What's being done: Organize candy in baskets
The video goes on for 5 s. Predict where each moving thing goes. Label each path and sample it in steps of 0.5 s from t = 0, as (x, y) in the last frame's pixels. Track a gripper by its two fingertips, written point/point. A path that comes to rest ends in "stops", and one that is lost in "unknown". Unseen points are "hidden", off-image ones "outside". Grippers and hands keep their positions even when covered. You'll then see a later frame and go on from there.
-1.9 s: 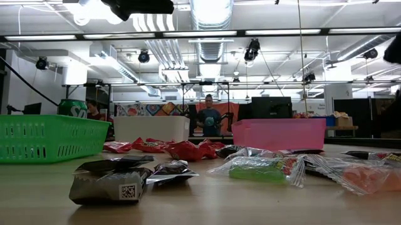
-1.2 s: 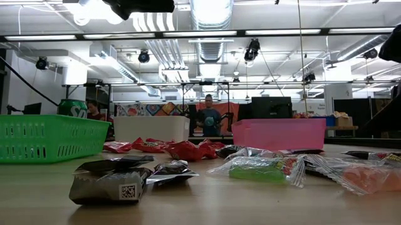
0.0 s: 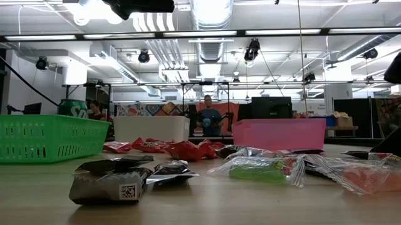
brown Hershey's chocolate bar: (370, 156) (368, 148) (360, 112) (352, 49) (329, 6) (323, 5) (318, 3) (240, 32) (96, 106) hidden hidden
robot's left gripper: (173, 8)/(173, 6) (173, 8)/(173, 6) (174, 2)/outside outside (282, 7)/(291, 6) outside (299, 3)/(299, 3) (224, 21)/(224, 21) (78, 62)/(78, 62) (72, 78)/(72, 78) (97, 53)/(97, 53)
robot's right gripper: (377, 168)/(378, 164) (376, 154)/(377, 154) (358, 108)/(361, 113) (347, 42)/(348, 53) outside/(324, 14) outside/(321, 7) outside/(316, 13) outside/(302, 9) outside/(294, 30) (289, 10)/(288, 37) (294, 50)/(299, 72)

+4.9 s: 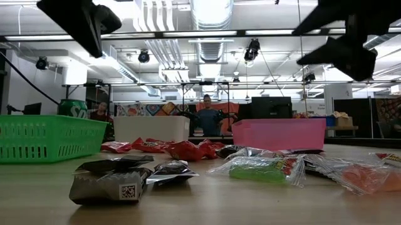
orange candy in clear wrapper: hidden hidden hidden hidden hidden hidden hidden hidden (136, 38) (144, 88) (140, 111)
robot's left gripper: (98, 55)/(98, 55) (85, 79)/(85, 79) (32, 78)/(15, 70) outside outside outside outside (25, 7)/(25, 7) (140, 25)/(140, 25) (152, 87)/(152, 87) (147, 116)/(147, 116)
robot's right gripper: (294, 41)/(298, 64) (288, 57)/(294, 76) (288, 55)/(292, 74) (286, 57)/(289, 74) (283, 51)/(284, 67) (277, 33)/(277, 50) (277, 34)/(277, 50) (277, 42)/(277, 58) (272, 52)/(273, 64) (249, 79)/(256, 82) (247, 87)/(255, 91)

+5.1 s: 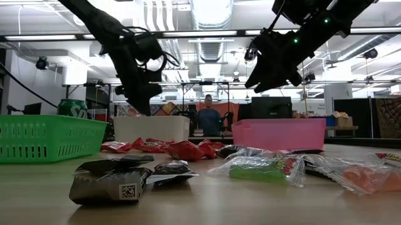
red candy packet: (211, 149) (211, 149) (211, 149) (211, 149) (211, 149) (211, 149) (209, 149) (206, 146) (205, 128) (229, 99) (261, 117)
robot's left gripper: (147, 117)/(147, 117) (149, 112)/(152, 113) (151, 110)/(155, 111) (169, 97)/(170, 95) (160, 76)/(157, 72) (152, 58)/(148, 51) (154, 55)/(150, 48) (154, 61)/(151, 54) (152, 56)/(151, 51) (146, 37)/(146, 31) (146, 44)/(147, 40)
robot's right gripper: (247, 86)/(255, 91) (246, 78)/(253, 91) (252, 72)/(257, 88) (246, 78)/(246, 86) (218, 107)/(218, 108) (211, 129)/(210, 125) (216, 149)/(213, 145) (216, 150)/(216, 150) (205, 119)/(205, 119) (249, 94)/(249, 94) (271, 116)/(271, 116)

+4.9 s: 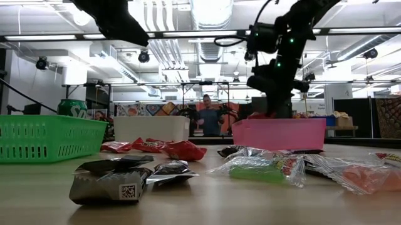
brown Hershey's chocolate bar: (301, 152) (301, 152) (301, 152) (301, 152) (301, 152) (301, 152) (301, 152) (301, 152) (303, 152) (303, 146) (270, 111)
robot's left gripper: (146, 43)/(147, 39) (145, 44)/(147, 42) (145, 45)/(147, 42) (145, 47)/(146, 45) (143, 53)/(144, 51) (144, 55)/(145, 52) (146, 53)/(147, 50) (150, 46)/(152, 43) (153, 42)/(155, 38) (153, 42)/(155, 38) (183, 30)/(180, 24)
robot's right gripper: (271, 114)/(271, 114) (275, 132)/(275, 132) (275, 132)/(275, 132) (273, 132)/(276, 131) (265, 118)/(274, 118) (253, 90)/(256, 93) (290, 105)/(284, 109) (309, 145)/(303, 143) (313, 154)/(308, 150) (314, 154)/(313, 154) (277, 109)/(277, 109)

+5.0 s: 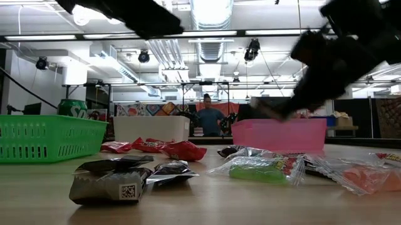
brown Hershey's chocolate bar: (270, 111) (242, 56) (241, 55) (240, 53) (220, 51) (187, 50) (80, 83) (55, 122) hidden hidden hidden
robot's left gripper: (183, 30)/(180, 24) (216, 52)/(212, 54) (226, 37)/(221, 37) (232, 42)/(229, 41) (230, 38)/(230, 38) (197, 33)/(197, 33) (82, 72)/(82, 71) (54, 112)/(54, 112) (64, 115)/(61, 114) (71, 116)/(64, 116) (77, 115)/(70, 115)
robot's right gripper: (277, 109)/(277, 109) (250, 56)/(250, 56) (247, 53)/(247, 53) (246, 49)/(246, 49) (242, 41)/(242, 42) (238, 35)/(236, 51) (238, 36)/(235, 53) stops

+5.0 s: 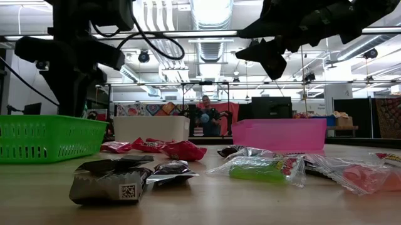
red candy packet: (184, 151) (184, 151) (184, 151) (185, 151) (188, 150) (193, 132) (201, 77) (205, 66) (210, 63) (210, 63) (256, 101)
robot's left gripper: (77, 115)/(70, 115) (160, 77)/(155, 75) (176, 115)/(166, 118) (177, 142)/(164, 143) (181, 150)/(174, 149) (183, 133)/(183, 133) (193, 68)/(193, 68) (198, 66)/(198, 66) (205, 58)/(205, 58) (207, 61)/(206, 60) (194, 78)/(195, 78)
robot's right gripper: (238, 38)/(236, 55) (234, 81)/(238, 90) (238, 75)/(242, 85) (240, 77)/(243, 87) (237, 75)/(240, 84) (222, 26)/(225, 32) (223, 29)/(223, 36) (218, 47)/(216, 54) (217, 52)/(217, 56) (217, 51)/(217, 52) (259, 90)/(260, 90)

